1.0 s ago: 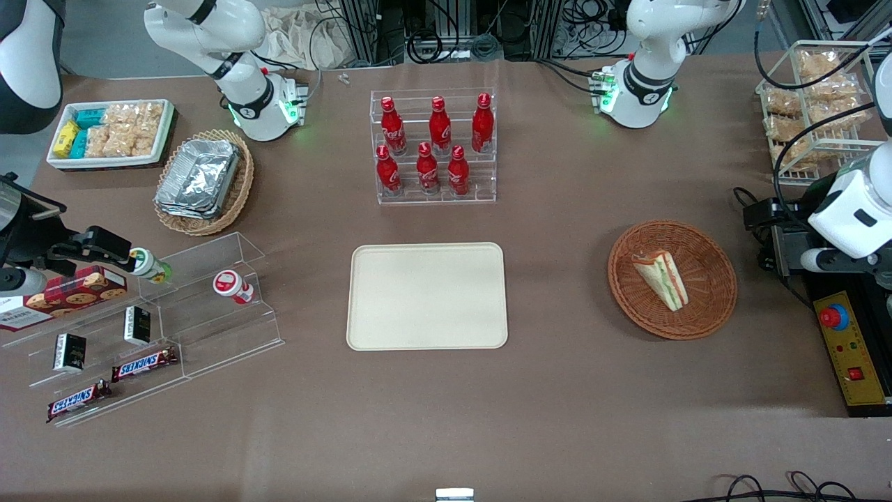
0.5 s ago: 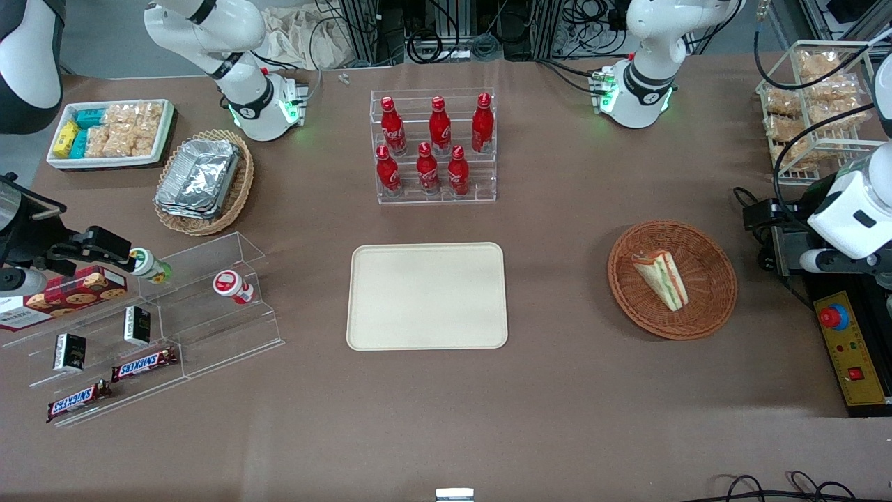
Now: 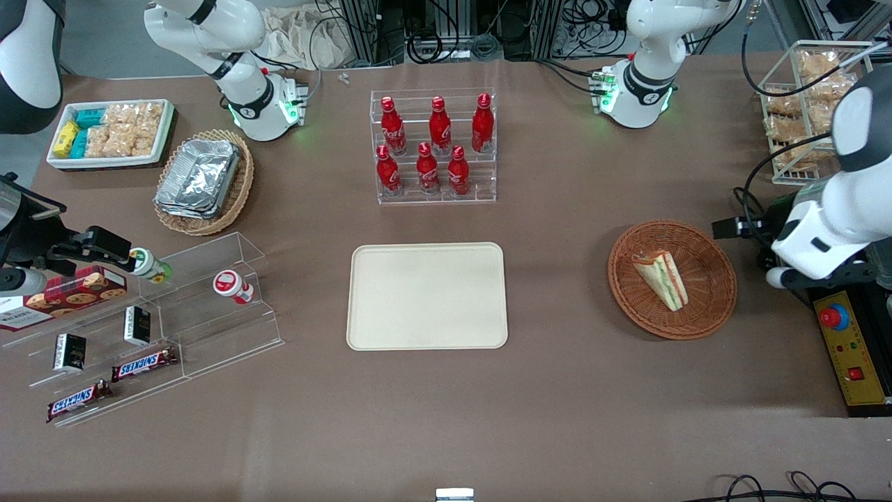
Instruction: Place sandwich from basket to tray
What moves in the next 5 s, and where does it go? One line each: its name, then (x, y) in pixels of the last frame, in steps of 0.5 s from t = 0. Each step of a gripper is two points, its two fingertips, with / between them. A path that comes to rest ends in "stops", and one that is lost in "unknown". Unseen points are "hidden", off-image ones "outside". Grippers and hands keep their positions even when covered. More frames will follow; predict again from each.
wrapped triangular sandwich: (662, 279) (662, 279) (662, 279) (662, 279) (662, 278) (664, 275) (674, 263) (642, 253) (590, 260) (534, 277) (490, 290)
gripper: (718, 234)/(769, 229) (677, 253)/(720, 243) (658, 265)/(693, 249) (651, 269)/(683, 252) (649, 271)/(672, 257) (658, 266)/(663, 263) (670, 249)/(674, 246) (656, 230)/(662, 229) (551, 236)/(557, 237) (506, 263)/(511, 263) (485, 270)/(490, 270)

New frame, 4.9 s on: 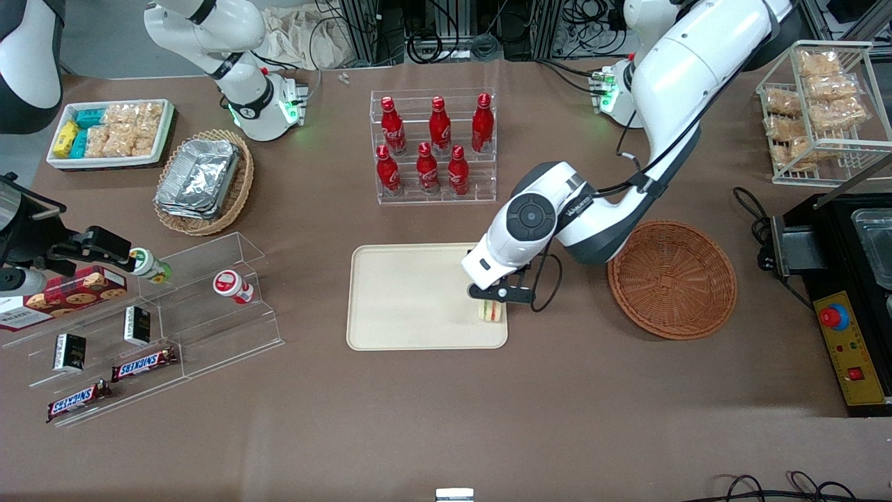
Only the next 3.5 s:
gripper: (489, 270)/(494, 270) (484, 275)/(488, 276) (477, 279)/(494, 279) (495, 271)/(536, 265) (553, 245)/(598, 241) (644, 231)/(696, 236) (697, 231)/(751, 233) (717, 233)/(771, 233)

